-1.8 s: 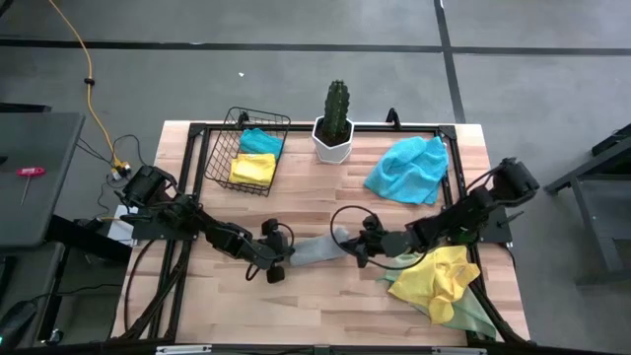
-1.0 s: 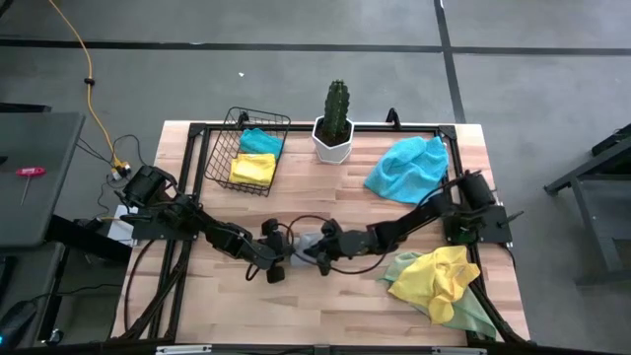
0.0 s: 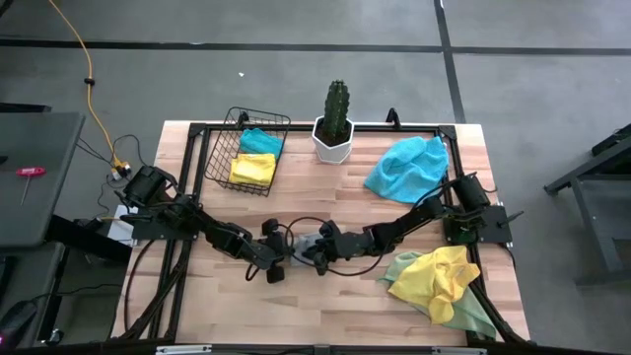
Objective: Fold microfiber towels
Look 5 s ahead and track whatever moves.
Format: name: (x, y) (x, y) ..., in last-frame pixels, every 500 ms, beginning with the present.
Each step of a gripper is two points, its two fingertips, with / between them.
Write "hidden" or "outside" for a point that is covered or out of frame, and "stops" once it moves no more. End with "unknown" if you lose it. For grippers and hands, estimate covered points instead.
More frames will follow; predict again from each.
robot's left gripper: (293, 251)/(293, 251) (293, 251)/(293, 251) (293, 251)/(293, 251) (294, 251)/(294, 251) (295, 250)/(295, 250) (294, 243)/(294, 243) (309, 254)/(309, 254) (297, 252)/(297, 252) stops
robot's right gripper: (302, 254)/(304, 251) (306, 252)/(311, 242) (323, 251)/(328, 239) (333, 251)/(337, 240) (327, 253)/(331, 240) (332, 252)/(335, 240) (330, 255)/(333, 242) (332, 257)/(334, 244) (321, 258)/(321, 244) (315, 257)/(315, 243) (320, 259)/(319, 246)

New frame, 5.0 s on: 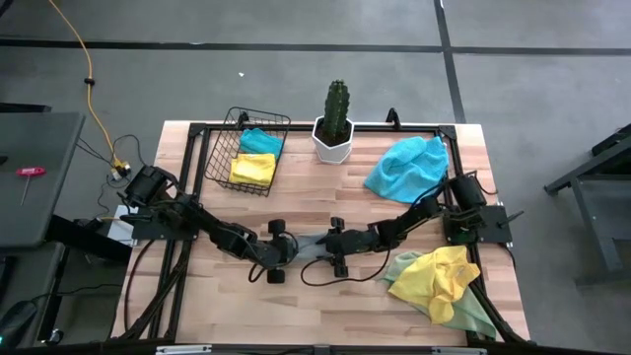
robot's left gripper: (296, 252)/(296, 252) (295, 252)/(295, 252) (297, 253)/(297, 253) (300, 243)/(300, 243) (291, 238)/(291, 238) (290, 238)/(290, 238) (290, 238)/(290, 238) (297, 243)/(297, 243) (292, 242)/(292, 245) (307, 252)/(307, 268) (305, 249)/(305, 266)
robot's right gripper: (320, 259)/(319, 246) (319, 257)/(319, 243) (316, 254)/(316, 240) (315, 253)/(315, 240) (316, 253)/(315, 240) (322, 256)/(322, 243) (325, 258)/(325, 244) (331, 254)/(332, 241) (354, 235)/(358, 223) (369, 226)/(374, 214) (366, 228)/(370, 216)

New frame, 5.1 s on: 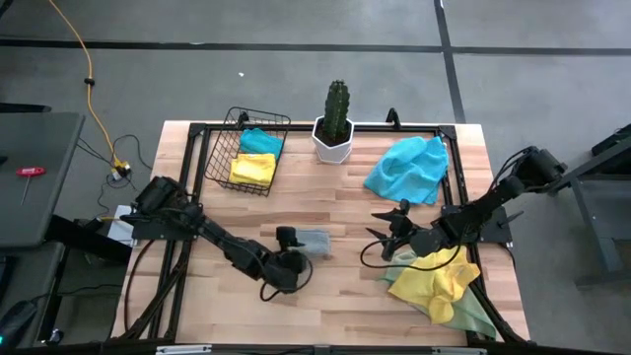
gray microfiber towel: (306, 244) (306, 243) (295, 223) (271, 166) (260, 135) (257, 137) (255, 143) stops
robot's left gripper: (305, 246)/(305, 263) (302, 243)/(302, 256) (293, 235)/(293, 236) (264, 160)/(264, 160) (253, 132)/(253, 132) (254, 140)/(254, 140) (254, 146)/(254, 146) (254, 144)/(253, 149) (254, 144)/(254, 154) (270, 127)/(273, 138) (279, 181)/(278, 193)
robot's right gripper: (366, 228)/(370, 215) (365, 228)/(370, 215) (365, 228)/(370, 216) (365, 228)/(370, 215) (365, 228)/(370, 216) (365, 226)/(370, 214) (363, 225)/(367, 213) (363, 225)/(367, 213) (363, 225)/(367, 213) (362, 225)/(367, 213) (358, 211)/(365, 201)

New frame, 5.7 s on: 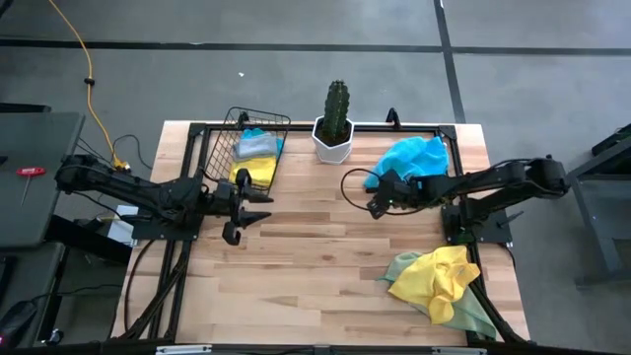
blue microfiber towel: (409, 172) (409, 172) (407, 172) (371, 196) (362, 204) stops
robot's left gripper: (274, 201)/(272, 213) (274, 201)/(272, 213) (274, 201)/(272, 213) (275, 203)/(273, 214) (280, 210)/(279, 222) (307, 221)/(306, 233) (311, 217)/(312, 232) (310, 219)/(311, 229) (303, 234)/(303, 234) stops
robot's right gripper: (373, 198)/(382, 192) (377, 197)/(386, 192) (370, 197)/(380, 193) (334, 230)/(338, 226) (321, 244)/(323, 237) (337, 231)/(341, 224) (338, 229)/(342, 222) (343, 228)/(347, 222) (367, 236)/(371, 230) (387, 247)/(388, 240) (383, 251)/(383, 244)

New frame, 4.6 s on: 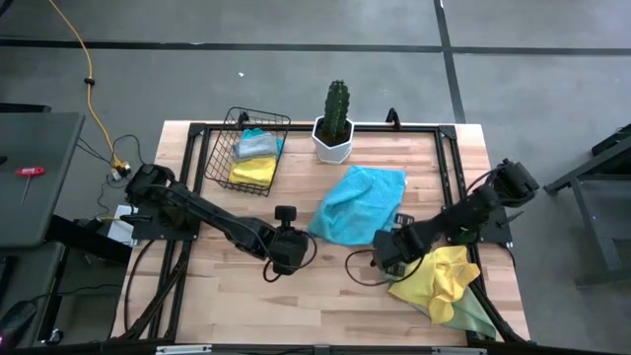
blue microfiber towel: (360, 205) (360, 205) (360, 206) (361, 206) (357, 210) (359, 210) (355, 210) (355, 210) (355, 210) (359, 212) (366, 219)
robot's left gripper: (300, 236)/(300, 236) (300, 235)/(300, 235) (298, 240)/(298, 240) (298, 240)/(298, 240) (302, 228)/(302, 228) (312, 225)/(312, 226) (320, 238)/(322, 246) (314, 235)/(319, 243) (327, 235)/(333, 241) (320, 225)/(325, 231) (312, 212)/(316, 216)
robot's right gripper: (390, 249)/(392, 242) (382, 252)/(382, 245) (384, 249)/(385, 242) (384, 248)/(384, 247) (374, 238)/(374, 237) (383, 195)/(383, 195) (383, 192)/(383, 192) (383, 193)/(383, 193) (383, 193)/(383, 193) (384, 210)/(384, 210) (403, 252)/(403, 252)

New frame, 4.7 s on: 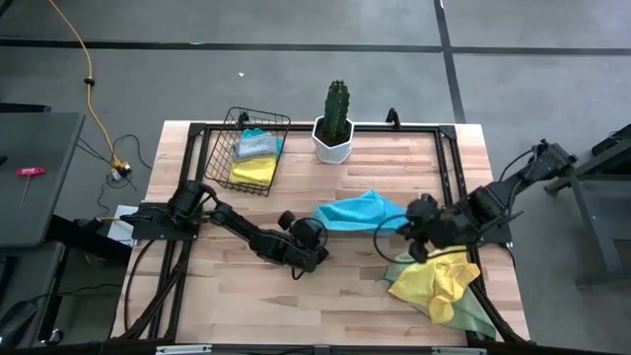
blue microfiber towel: (362, 214) (366, 220) (359, 219) (352, 234) (352, 234) (352, 234) (333, 230) (314, 231) (328, 236) (339, 241) (342, 243)
robot's left gripper: (315, 223)/(321, 229) (311, 202)/(315, 206) (302, 195)/(305, 199) (281, 261)/(282, 267) (289, 257)/(287, 271) (289, 255)/(288, 266) (259, 246)/(259, 246) (245, 257)/(245, 257) (272, 271)/(272, 271) (276, 268)/(275, 270) (266, 257)/(265, 266)
robot's right gripper: (396, 231)/(396, 231) (404, 261)/(404, 261) (402, 264)/(402, 264) (401, 264)/(401, 264) (401, 264)/(401, 264) (400, 264)/(400, 264) (387, 241)/(387, 241) (367, 255)/(367, 255) (392, 276)/(392, 276) (403, 275)/(403, 275) (406, 274)/(406, 274)

